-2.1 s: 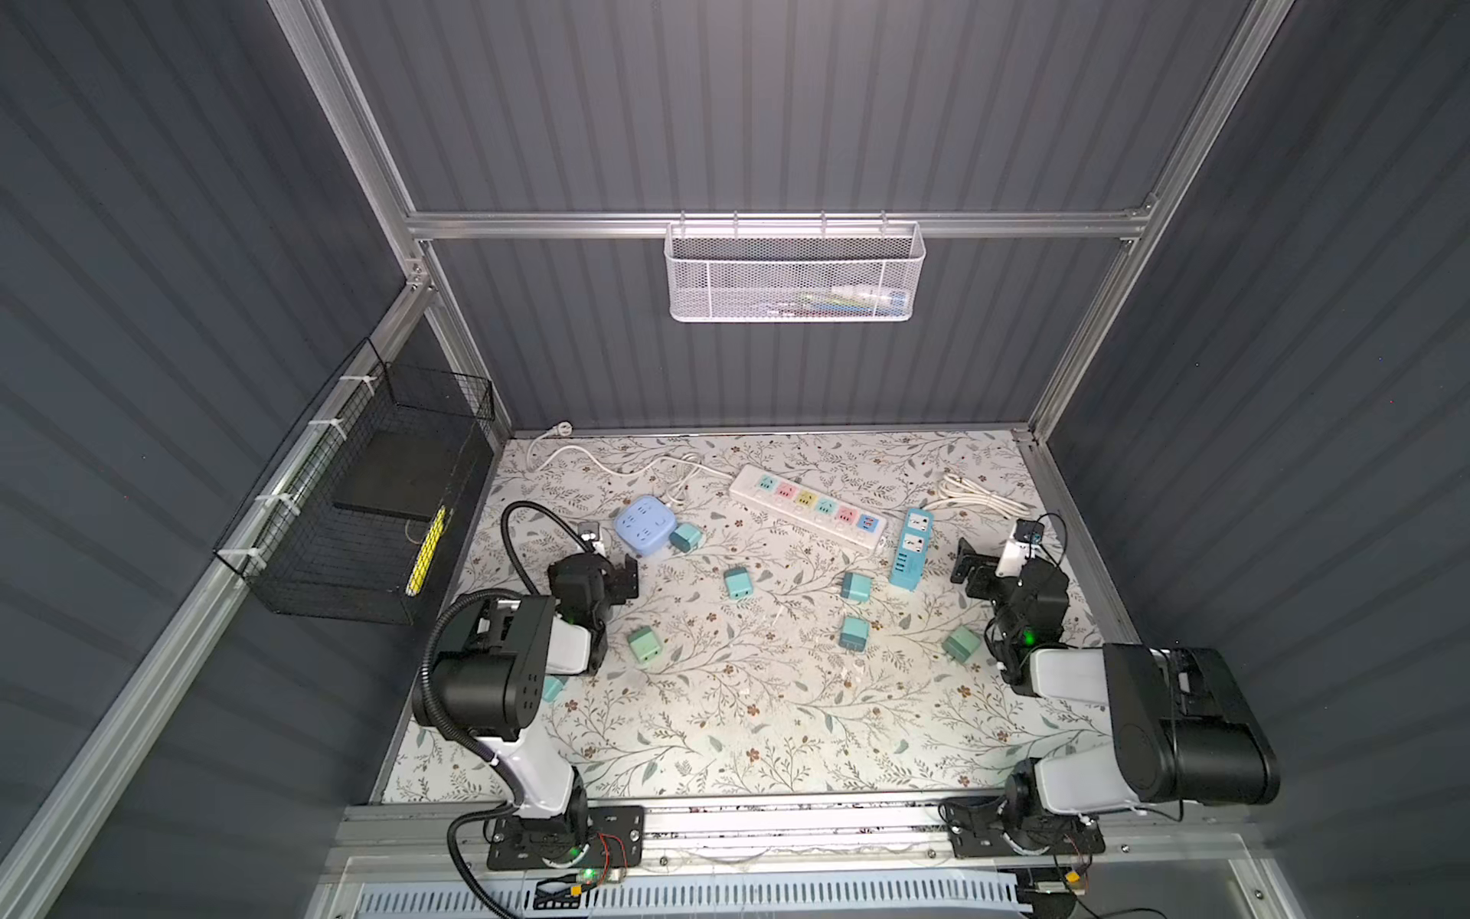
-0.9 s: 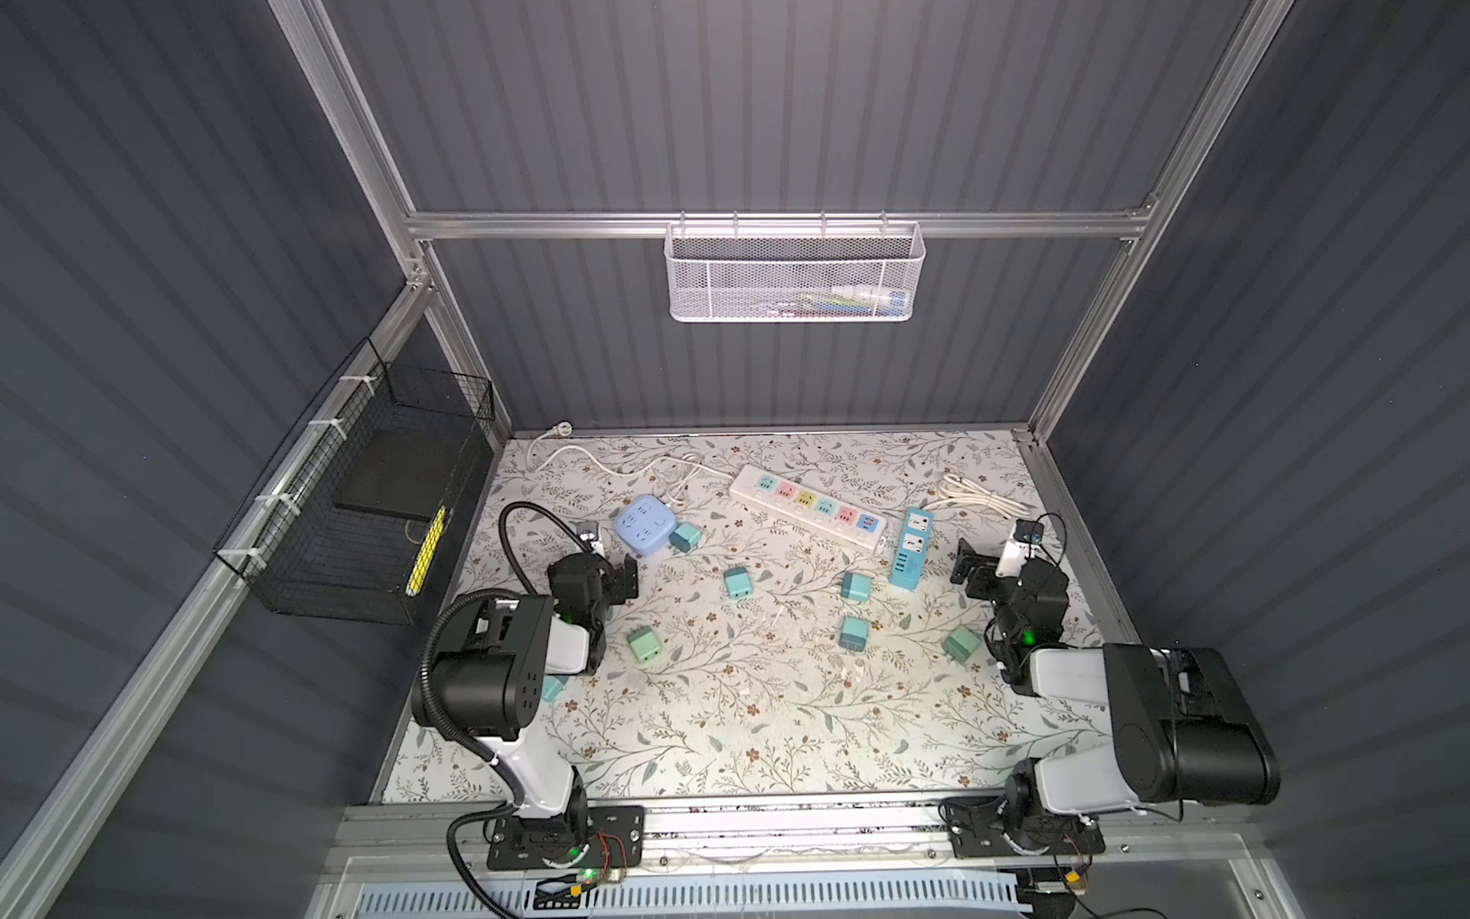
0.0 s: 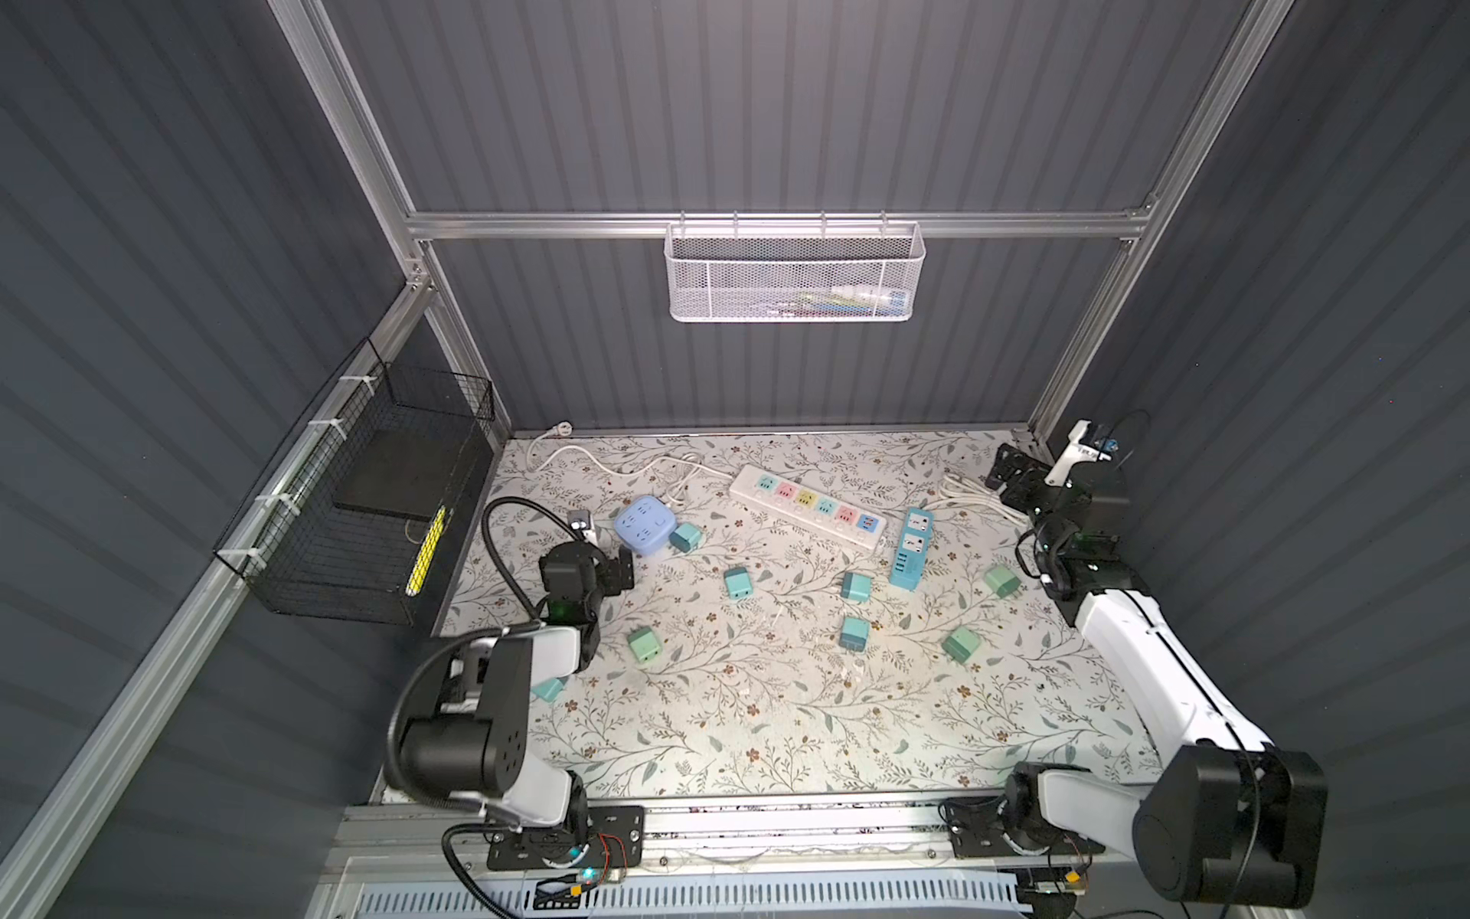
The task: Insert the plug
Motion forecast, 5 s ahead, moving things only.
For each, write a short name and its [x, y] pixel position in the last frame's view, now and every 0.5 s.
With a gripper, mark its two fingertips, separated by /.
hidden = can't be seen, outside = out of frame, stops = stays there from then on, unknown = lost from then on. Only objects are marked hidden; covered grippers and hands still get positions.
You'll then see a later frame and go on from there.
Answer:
blue power strip: [912, 547] [912, 547] [912, 547] [911, 567] [910, 591] [910, 611] stops
robot's left gripper: [566, 551]/[621, 547] [544, 480]/[590, 448] [636, 541]/[666, 516] [638, 539]/[669, 516] [645, 541]/[676, 518] [678, 540]/[713, 523] [639, 575]/[681, 553] [695, 589]/[738, 583] [727, 580]/[772, 579] [728, 578]/[773, 579] [753, 576]/[799, 586]
robot's right gripper: [1001, 448]/[1053, 472] [939, 500]/[975, 518] [891, 540]/[931, 549] [890, 553]/[923, 561] [891, 582]/[918, 587] [894, 634]/[929, 640] [903, 562]/[937, 572] [892, 568]/[926, 578] [844, 615]/[877, 628] [824, 619]/[849, 638] [859, 575]/[908, 596]

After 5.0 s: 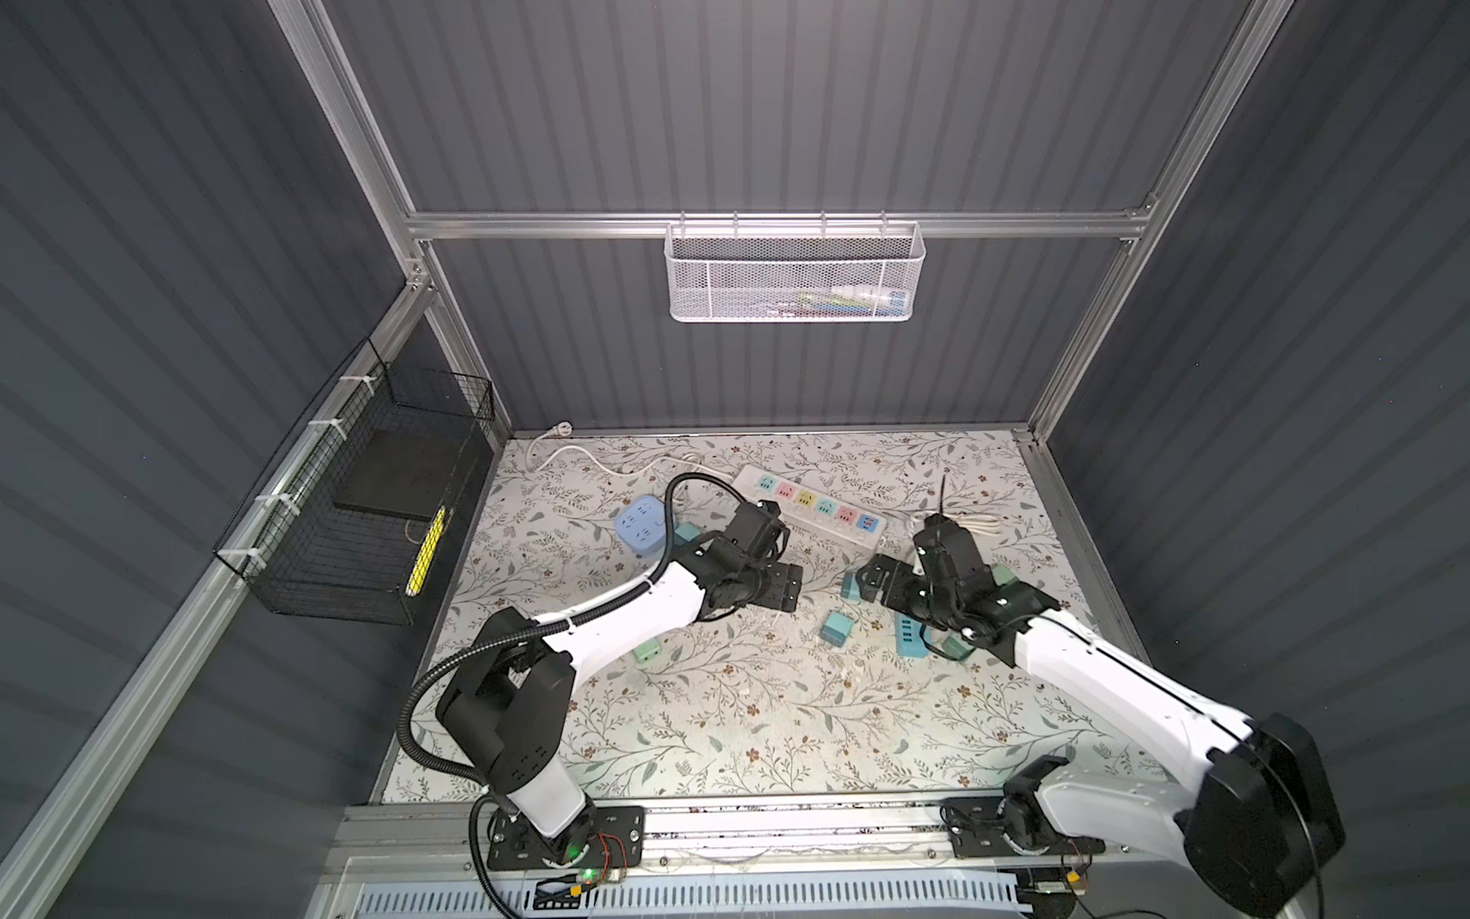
teal cube plug: [836, 627] [836, 627] hidden hidden hidden hidden hidden [864, 618] [865, 618] [885, 605] [928, 586]
robot's left gripper: [753, 576]/[799, 586] [797, 578]/[834, 595] [816, 616]/[846, 636] [817, 626]/[844, 645] [822, 623]/[846, 640] [823, 623]/[842, 638] [844, 616]/[862, 634] [857, 611]/[872, 634] [863, 614]/[877, 638] [833, 585]/[866, 625] [784, 567]/[830, 599]
robot's right gripper: [858, 575]/[908, 596] [918, 575]/[947, 584] [922, 582]/[954, 592] [919, 586]/[951, 596] [920, 591]/[950, 601] [922, 596]/[950, 605] [901, 604]/[920, 609] [870, 609]/[891, 612] [863, 616]/[874, 618] [883, 602]/[894, 603] [926, 573]/[942, 575]

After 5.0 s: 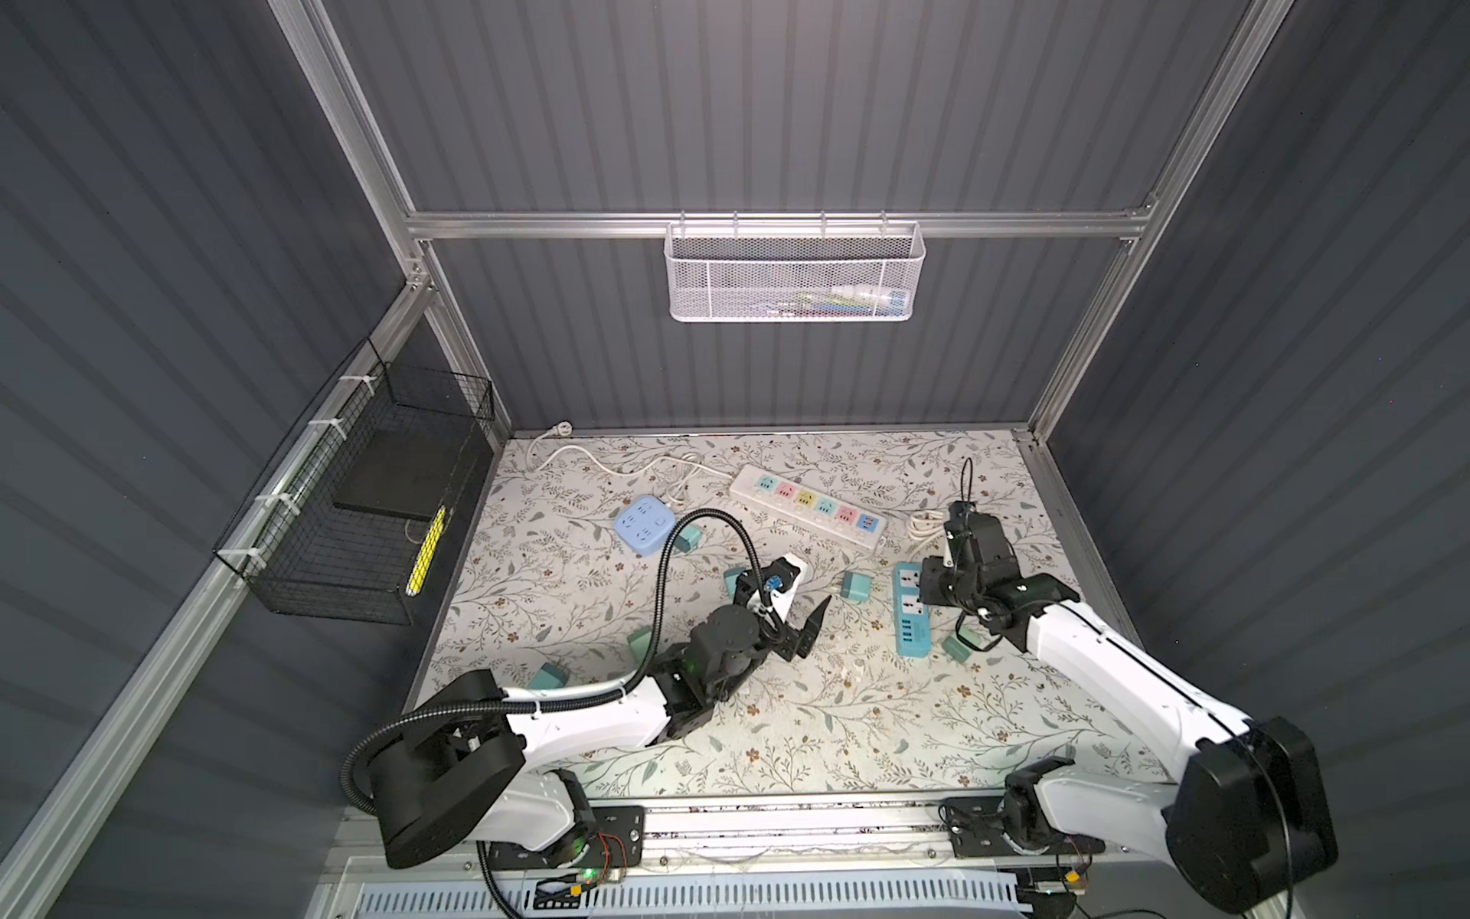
blue power strip: [912, 609] [912, 609] [913, 611] [912, 615] [903, 623] [894, 630] stops
teal cube plug: [928, 586] [925, 576] [920, 573] [917, 576] [908, 586] [898, 596] stops
robot's left gripper: [784, 567]/[830, 599] [782, 564]/[829, 596] [777, 562]/[824, 593] [773, 561]/[820, 591] [771, 558]/[819, 589] [769, 558]/[817, 589] [766, 558]/[815, 590] [757, 561]/[811, 592] [747, 555]/[806, 581] [704, 545]/[764, 548] [688, 561]/[748, 561]
robot's right gripper: [926, 573]/[942, 575] [922, 567]/[937, 569] [915, 562]/[930, 563] [920, 572]/[935, 574] [897, 587]/[912, 589] [892, 586]/[907, 589] [877, 593]/[910, 596] [893, 576]/[928, 581] [896, 584]/[931, 590] [868, 569]/[905, 572] [827, 566]/[862, 568]

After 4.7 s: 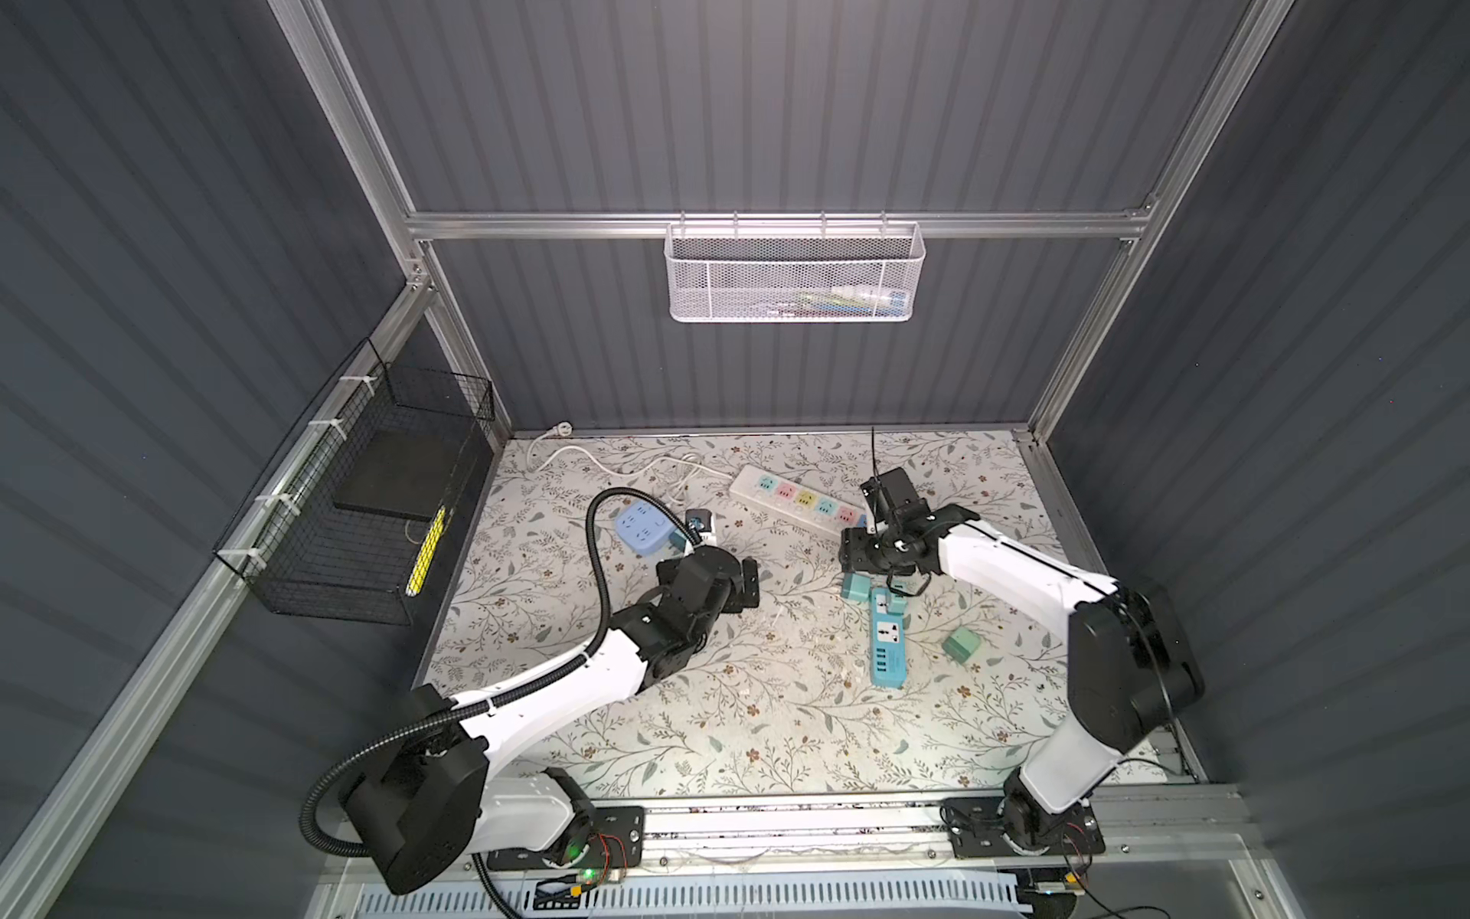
teal cube plug: [857, 586] [851, 596] hidden hidden [850, 611] [841, 614] hidden [804, 632] [803, 627] [802, 620] hidden
robot's left gripper: [691, 561]/[751, 561] [690, 563]/[750, 564] [693, 565]/[753, 567] [698, 566]/[757, 569] [720, 551]/[778, 556] [720, 546]/[779, 551] [701, 550]/[761, 553] [695, 555]/[755, 558] [703, 553]/[762, 558] [778, 576]/[823, 595] [787, 616]/[818, 637]
robot's right gripper: [840, 557]/[876, 559] [816, 573]/[851, 575] [798, 603]/[835, 601] [827, 622]/[869, 615] [826, 597]/[866, 589] [826, 609]/[846, 604] [785, 641]/[805, 631] [796, 663]/[830, 645] [820, 623]/[857, 611] [865, 576]/[906, 572] [881, 579]/[919, 581]

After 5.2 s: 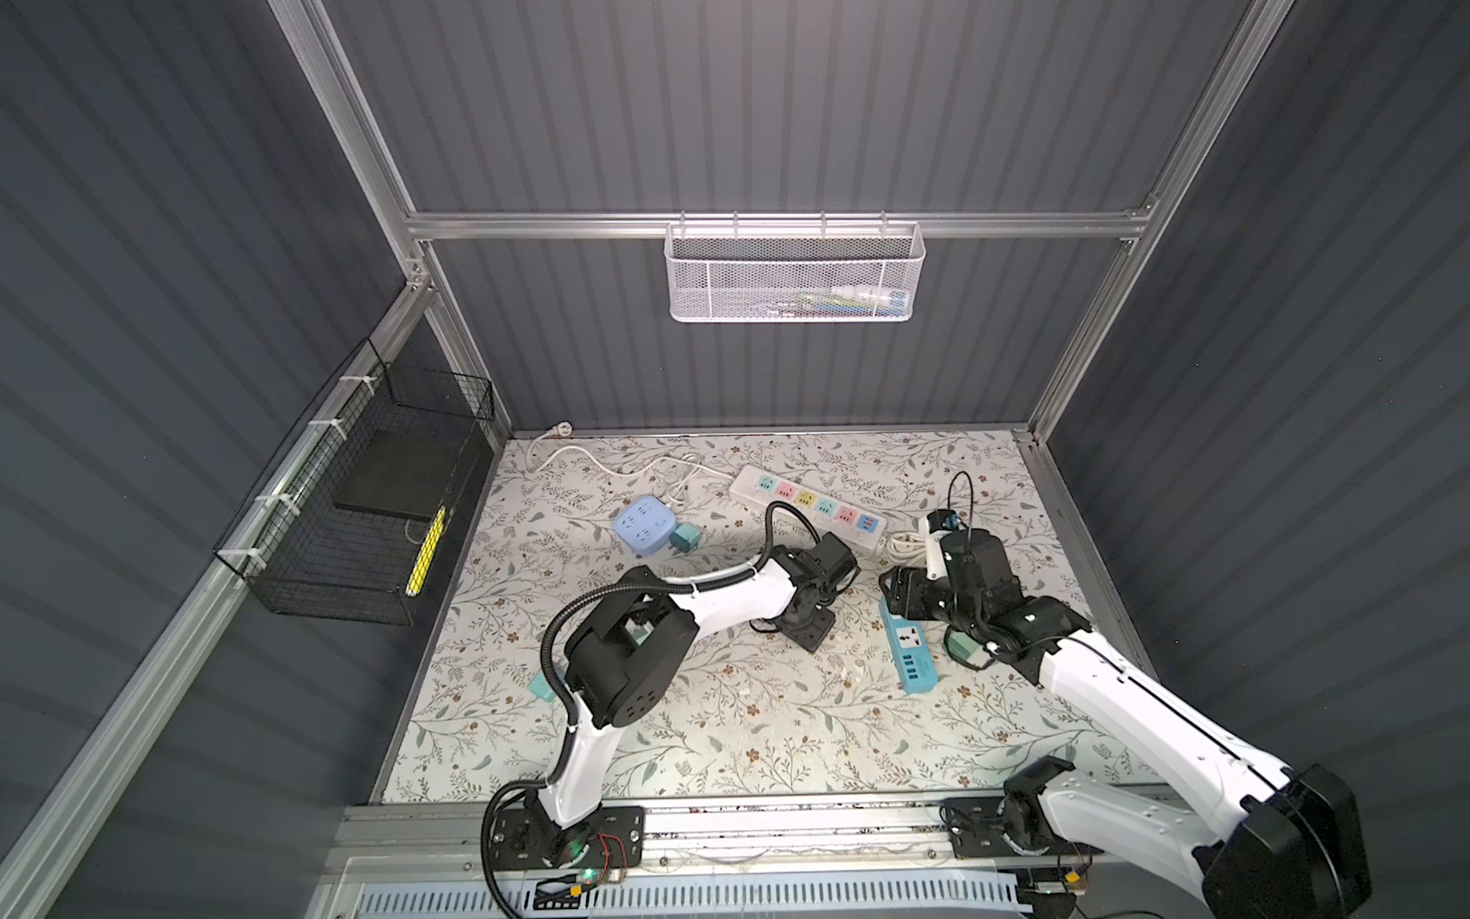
teal cube plug: hidden hidden [825, 618] [835, 615] [845, 611] hidden hidden hidden [916, 627] hidden hidden
robot's left gripper: [788, 620]/[815, 639] [793, 621]/[812, 635] [810, 618]/[829, 636] [839, 600]/[856, 622] [841, 600]/[858, 622] [828, 584]/[859, 620] [798, 566]/[838, 599] stops
robot's right gripper: [881, 579]/[918, 581] [881, 580]/[918, 582] [883, 587]/[906, 589] [851, 603]/[873, 605] [846, 601]/[857, 602] [854, 597]/[865, 597] [922, 624]/[937, 626] [924, 619]/[940, 621] [916, 621]/[931, 623] [905, 635]/[920, 637] [892, 636]/[909, 637]

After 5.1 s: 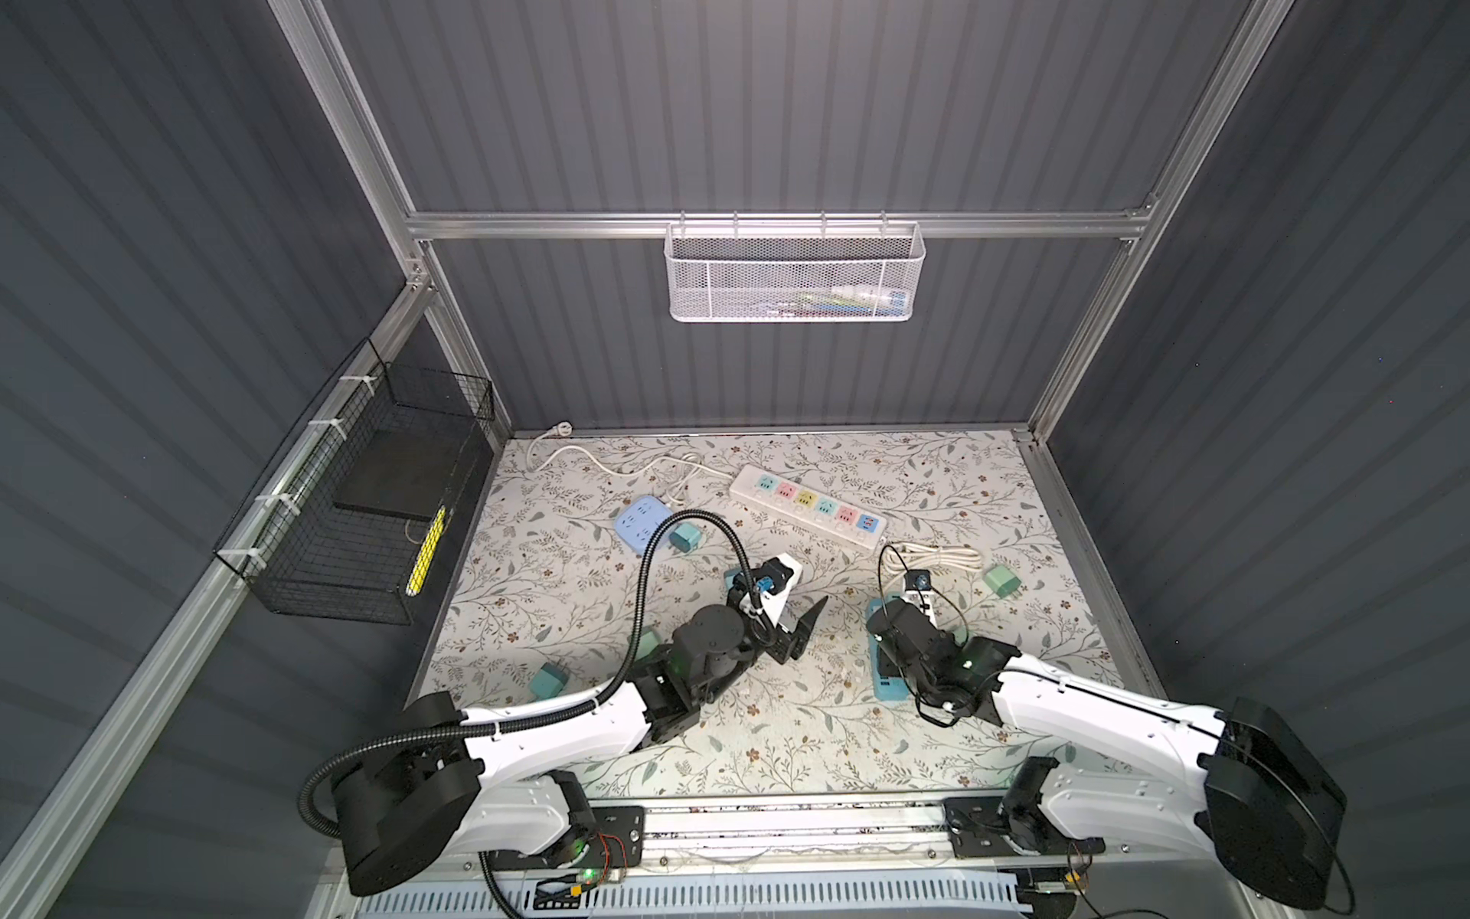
blue power strip: [887, 648] [884, 646] [884, 646] [884, 646] [890, 640] [898, 634] [908, 611] [922, 571] [933, 556] stops
teal cube plug: hidden hidden [893, 604] [893, 604] hidden hidden hidden hidden hidden [942, 528] [942, 528]
teal cube plug: hidden hidden [896, 627] [896, 627] hidden hidden hidden hidden hidden [939, 547] [939, 547]
robot's left gripper: [785, 567]/[826, 599] [783, 566]/[824, 599] [778, 560]/[822, 593] [777, 560]/[821, 592] [773, 560]/[818, 592] [768, 558]/[815, 589] [763, 557]/[811, 587] [753, 555]/[802, 585] [748, 555]/[797, 584] [742, 553]/[792, 581] [733, 554]/[788, 582]
robot's right gripper: [891, 635]/[907, 636] [876, 630]/[911, 631] [892, 608]/[930, 614] [899, 623]/[931, 631] [861, 640]/[913, 646] [868, 639]/[900, 644] [901, 604]/[929, 611] [910, 557]/[935, 566] [914, 542]/[947, 554] [929, 517]/[967, 531] [854, 496]/[899, 503]

